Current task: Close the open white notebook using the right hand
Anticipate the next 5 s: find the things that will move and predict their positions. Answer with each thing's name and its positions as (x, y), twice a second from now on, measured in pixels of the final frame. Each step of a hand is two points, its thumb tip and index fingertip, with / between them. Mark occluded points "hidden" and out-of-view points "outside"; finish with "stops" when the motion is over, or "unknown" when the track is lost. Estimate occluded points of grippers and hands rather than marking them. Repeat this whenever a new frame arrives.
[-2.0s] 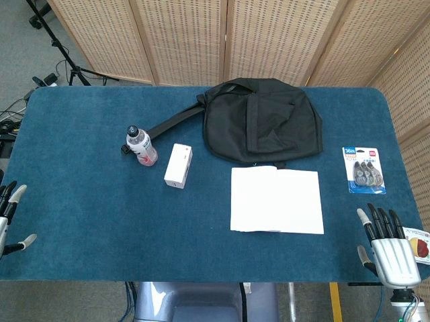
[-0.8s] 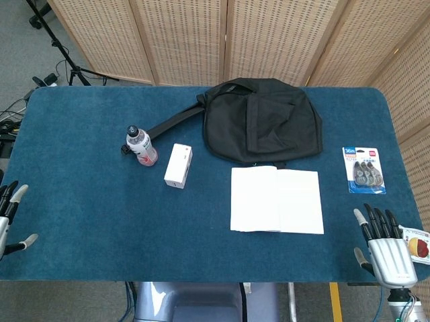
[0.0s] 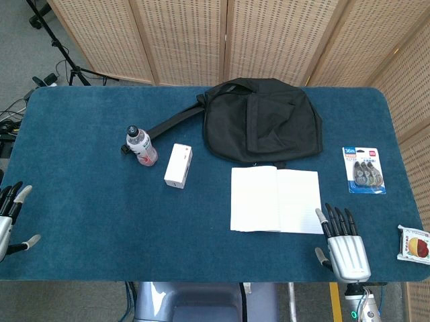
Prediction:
left robot hand: (40, 235)/(32, 187) (41, 235)/(33, 187) (42, 235)/(34, 187) (43, 236)/(35, 187) (44, 236)/(36, 187) (45, 236)/(37, 187) stops
right robot hand: (317, 248)/(317, 209) (301, 245)/(300, 207) (289, 244)/(288, 206) (279, 243)/(277, 205) (273, 239)/(272, 201) (269, 236)/(269, 199) (267, 235)/(267, 199) (265, 235)/(265, 199) (265, 234)/(264, 197) (264, 232)/(265, 195) (265, 229)/(267, 193)

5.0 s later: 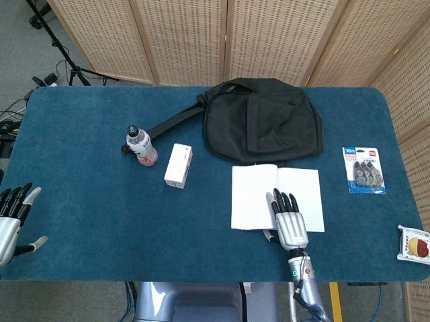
white notebook with yellow spine: (277, 199) (285, 192) (285, 193) (282, 197) (281, 200) (281, 199) (285, 195) (292, 192) (298, 194) (300, 198) (301, 199)
right robot hand: (265, 229)/(267, 193) (279, 222)/(276, 192) (279, 223)/(279, 192) (277, 227)/(282, 195) (273, 229)/(281, 197) (271, 228)/(284, 195) (275, 223)/(291, 190) (280, 220)/(297, 189) (289, 216)/(306, 187) (304, 213)/(330, 180) (322, 222)/(342, 184)

